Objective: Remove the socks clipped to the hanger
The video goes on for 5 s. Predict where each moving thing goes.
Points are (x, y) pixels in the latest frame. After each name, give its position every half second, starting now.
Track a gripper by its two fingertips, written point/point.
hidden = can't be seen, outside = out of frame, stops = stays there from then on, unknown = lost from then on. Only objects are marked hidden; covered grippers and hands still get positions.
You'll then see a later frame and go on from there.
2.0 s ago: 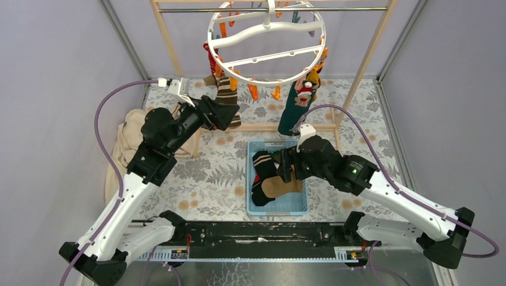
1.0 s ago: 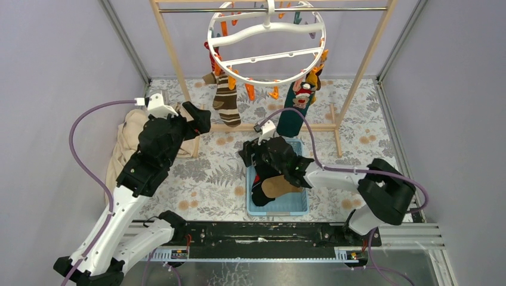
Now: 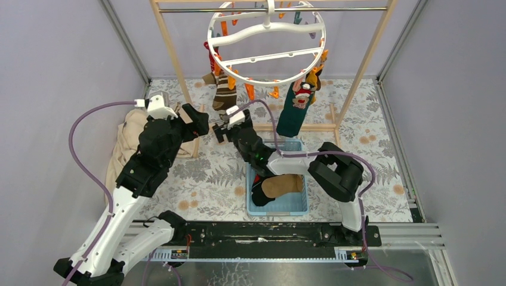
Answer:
brown striped sock: (225, 95) (224, 93) (226, 93) (232, 105) (245, 115) (265, 115) (282, 114) (287, 116) (292, 118) stops
red patterned sock: (214, 63) (216, 63) (217, 64) (215, 69) (217, 74) (217, 85) (228, 93) (236, 97) (245, 101) stops
green Christmas sock: (296, 108) (298, 107) (299, 108) (290, 108) (304, 101) (309, 94) (311, 88) (309, 83) (308, 78) stops
robot's left gripper: (184, 120)/(207, 114) (181, 121)/(204, 115) (181, 122)/(204, 116) (190, 119)/(212, 115) (196, 107)/(218, 106) (201, 104)/(222, 104) (204, 103)/(224, 104) (211, 99)/(229, 100) (230, 99)/(247, 102) (234, 94)/(253, 99) (247, 96)/(261, 101)
robot's right gripper: (217, 123)/(236, 113) (215, 110)/(235, 103) (230, 113)/(230, 113) (235, 121)/(235, 121) (241, 133)/(241, 133) (265, 127)/(265, 127) (287, 117)/(287, 117) (293, 116)/(293, 116) (290, 124)/(290, 124) stops

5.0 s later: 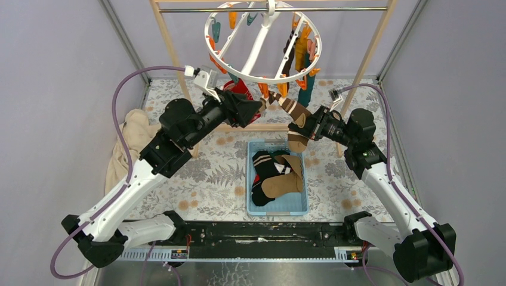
brown striped sock: (293, 119) (293, 119) (294, 120) (294, 121) (293, 121) (293, 121) (298, 134) (294, 145) (290, 158) (285, 168) (283, 176)
red patterned sock: (242, 101) (239, 102) (240, 106) (235, 106) (236, 107) (237, 106) (233, 103) (236, 108) (232, 105) (228, 96) (221, 92)
green Christmas sock: (308, 77) (306, 77) (308, 77) (304, 77) (307, 77) (307, 77) (310, 77) (308, 81) (307, 85) (312, 86) (307, 92)
robot's left gripper: (247, 96)/(262, 101) (258, 93)/(269, 97) (263, 88)/(271, 91) (258, 83)/(275, 89) (261, 79)/(276, 84) (263, 79)/(272, 82) (266, 79)/(269, 80) (258, 76)/(274, 82) (251, 82)/(273, 89) (242, 89)/(263, 96) (234, 96)/(254, 104)
robot's right gripper: (290, 125)/(290, 125) (290, 125)/(290, 125) (289, 126)/(289, 126) (289, 127)/(289, 127) (289, 127)/(289, 127) (289, 128)/(289, 128) (289, 129)/(289, 129) (285, 140)/(285, 140) (275, 154)/(275, 154) (272, 164)/(272, 164) (266, 177)/(266, 177)

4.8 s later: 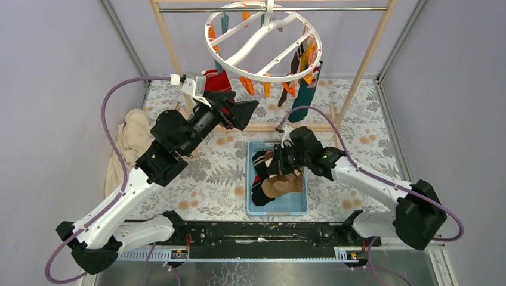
brown striped sock: (284, 174) (281, 179) (280, 182) stops
red patterned sock: (221, 93) (222, 90) (217, 86) (217, 83) (216, 80) (216, 79) (216, 78) (217, 79) (222, 81) (220, 83) (219, 87)
green Christmas sock: (307, 92) (309, 93) (307, 97) (305, 99) stops
robot's left gripper: (237, 93)/(257, 100) (228, 100)/(249, 107) (223, 102)/(244, 108) (208, 105)/(230, 109) (199, 111)/(223, 112) (203, 104)/(227, 104) (205, 91)/(227, 91) (206, 80)/(226, 83) (214, 73)/(224, 76) (218, 76)/(218, 76) (217, 85)/(218, 85)
robot's right gripper: (268, 171)/(268, 171) (260, 181)/(270, 176) (262, 164)/(273, 158) (269, 184)/(280, 179) (269, 185)/(281, 179) (268, 166)/(283, 158) (271, 169)/(285, 160) (272, 171)/(287, 162) (271, 174)/(285, 165) (270, 174)/(284, 165) (267, 172)/(281, 164)

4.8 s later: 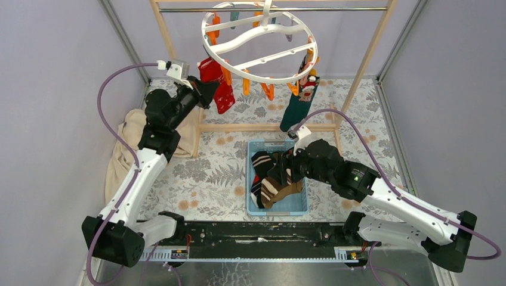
red patterned sock: (217, 85) (224, 93) (231, 102) stops
green Christmas sock: (300, 102) (304, 95) (308, 89) (308, 87) (308, 88) (308, 84) stops
robot's left gripper: (216, 80)/(217, 81) (227, 92)/(228, 92) (236, 103)/(237, 103) (238, 106)/(239, 106) (240, 107)/(240, 107) (240, 107)/(241, 107) (237, 106)/(245, 108) (224, 95)/(243, 98) (219, 86)/(239, 91) (228, 74)/(238, 77) (226, 65)/(235, 68)
robot's right gripper: (268, 172)/(282, 164) (263, 169)/(276, 162) (251, 151)/(265, 143) (239, 141)/(254, 129) (230, 133)/(247, 120) (232, 123)/(250, 111) (240, 122)/(240, 122) stops

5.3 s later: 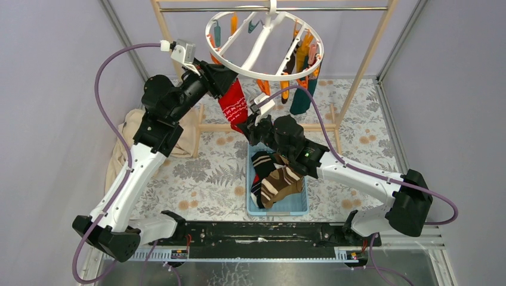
red patterned sock: (233, 104) (233, 106) (236, 109) (247, 127) (265, 159) (268, 176) (266, 178) (266, 187) (266, 196) stops
robot's left gripper: (230, 65)/(236, 67) (230, 65)/(235, 66) (226, 63)/(239, 67) (230, 64)/(234, 66) (223, 63)/(240, 69) (216, 73)/(237, 79) (212, 92)/(231, 97) (213, 118)/(231, 120) (216, 136)/(232, 135) (217, 147)/(232, 147) (220, 153)/(235, 154)
robot's right gripper: (238, 123)/(238, 123) (239, 125)/(239, 125) (242, 128)/(242, 128) (256, 140)/(256, 140) (269, 161)/(269, 161) (274, 180)/(278, 178) (273, 187)/(290, 178) (276, 179)/(295, 169) (280, 180)/(299, 172) (277, 183)/(297, 176) (275, 183)/(296, 178)

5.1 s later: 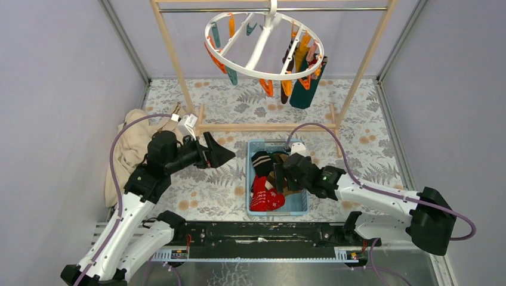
robot's right gripper: (276, 184)/(297, 179) (271, 186)/(291, 181) (272, 171)/(292, 163) (270, 182)/(289, 171) (275, 193)/(294, 184) (268, 180)/(288, 169) (274, 195)/(293, 186) (270, 191)/(289, 181) (277, 150)/(298, 143) (307, 116)/(327, 119) (305, 103)/(320, 106)

